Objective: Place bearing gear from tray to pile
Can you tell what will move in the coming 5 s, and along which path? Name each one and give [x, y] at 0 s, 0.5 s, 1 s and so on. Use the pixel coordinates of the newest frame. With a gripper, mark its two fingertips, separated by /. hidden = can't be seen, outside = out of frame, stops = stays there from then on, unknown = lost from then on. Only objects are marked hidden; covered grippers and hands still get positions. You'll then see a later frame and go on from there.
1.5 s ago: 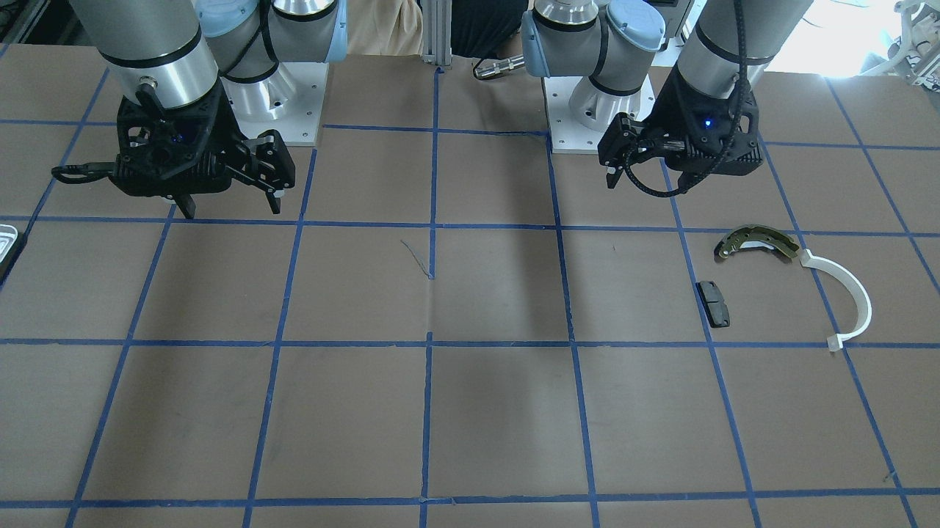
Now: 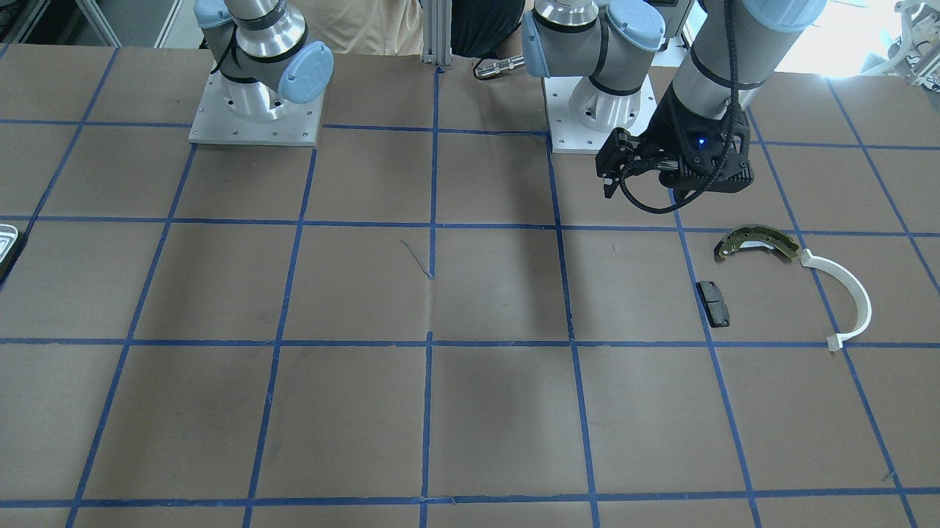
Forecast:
robot's left gripper: [671, 200]/[608, 196] [671, 204]/[608, 198] [671, 204]/[608, 198] [671, 204]/[608, 198] [677, 204]/[614, 199] [678, 207]/[615, 202] [678, 208]/[615, 203] [677, 214]/[615, 209] [684, 228]/[621, 225] stops
robot's right gripper: outside outside outside outside outside outside outside outside outside [190, 290]/[173, 292] [357, 277]/[342, 278]

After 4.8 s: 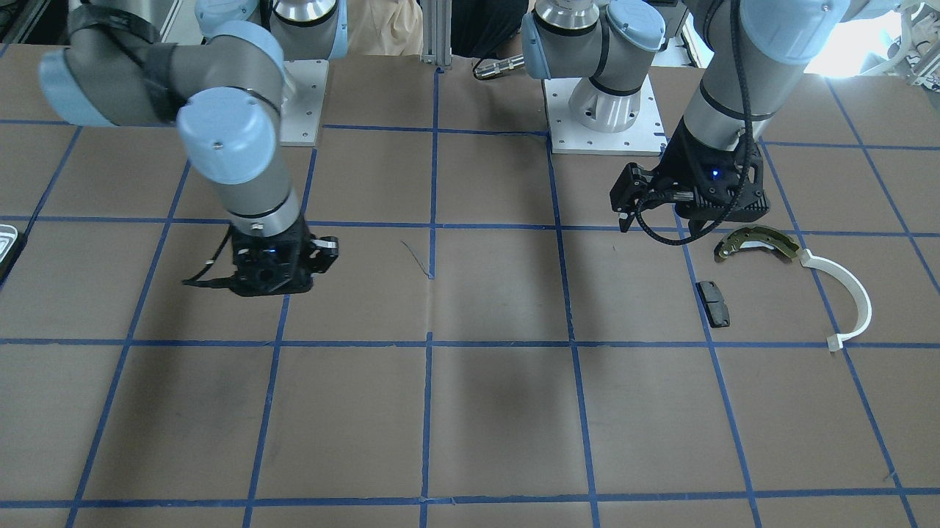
robot's left gripper: [686, 232]/[623, 228] [686, 234]/[623, 232] [687, 234]/[624, 232] [670, 239]/[610, 237] [582, 251]/[525, 248] [505, 273]/[453, 263] [479, 295]/[432, 284] [471, 301]/[426, 290] [460, 302]/[433, 295] [455, 305]/[443, 302] [529, 328]/[515, 326]
robot's right gripper: [304, 281]/[288, 282] [423, 275]/[410, 275] [450, 273]/[435, 273] [404, 287]/[351, 285] [198, 301]/[130, 300] [18, 267]/outside outside outside outside outside outside

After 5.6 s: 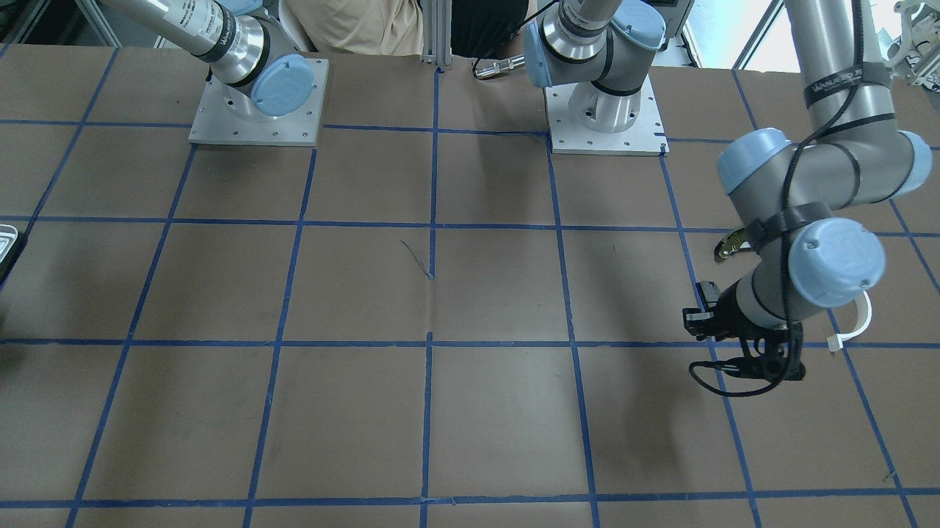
robot's left gripper: [702, 337]/[688, 336] [780, 321]/[766, 320] [778, 304]/[766, 303] [759, 300]/[747, 299] [776, 303]/[741, 301] [806, 316]/[752, 311] [746, 328]/[688, 321] [669, 334]/[611, 324] [580, 336]/[522, 327] [506, 341]/[453, 329] [486, 333]/[438, 321]
robot's right gripper: outside outside [68, 322]/[51, 325] [279, 309]/[263, 312] [425, 280]/[412, 280] [454, 297]/[441, 297] [453, 310]/[415, 310] [369, 293]/[307, 293] [291, 221]/[218, 220] [282, 196]/[206, 200] [275, 196]/[198, 198]

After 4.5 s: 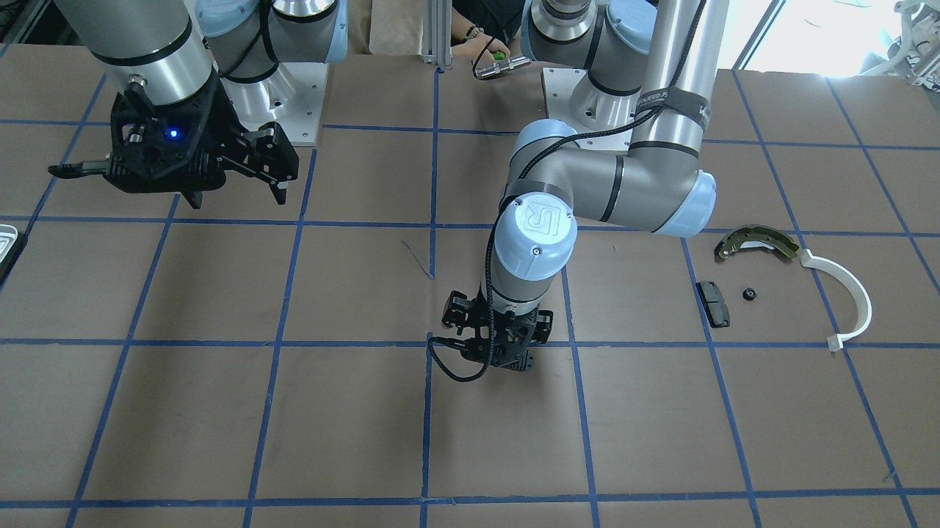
robot's left gripper: [505, 341]/[452, 329] [485, 333]/[438, 320] [474, 328]/[435, 317] [465, 327]/[442, 320] [463, 329]/[451, 325] [543, 349]/[530, 345] [710, 352]/[696, 349] [791, 323]/[780, 319] [777, 307]/[767, 303] [775, 303]/[765, 299] [771, 299]/[761, 295]

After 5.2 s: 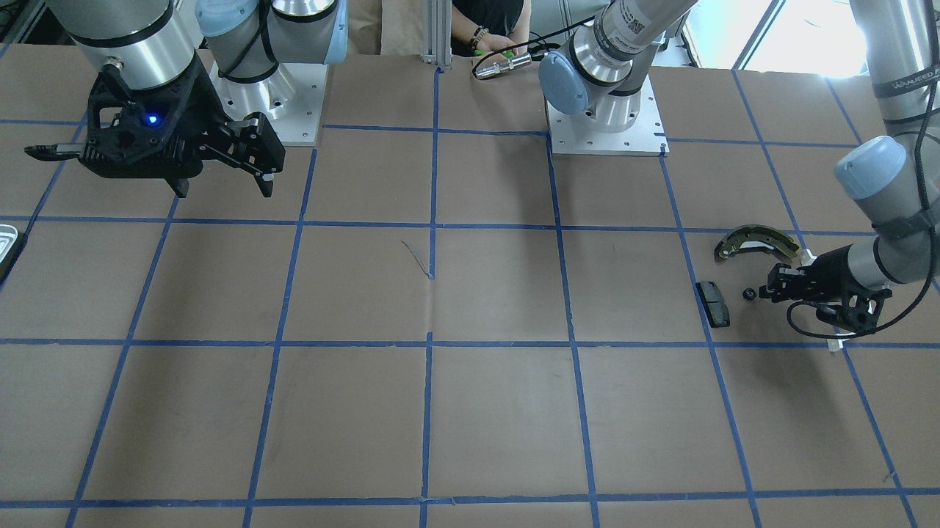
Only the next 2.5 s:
robot's left gripper: [770, 297]/[759, 294] [774, 294]/[762, 291] [790, 300]/[763, 293] [807, 306]/[754, 299] [752, 274]/[687, 263] [672, 223]/[605, 209]

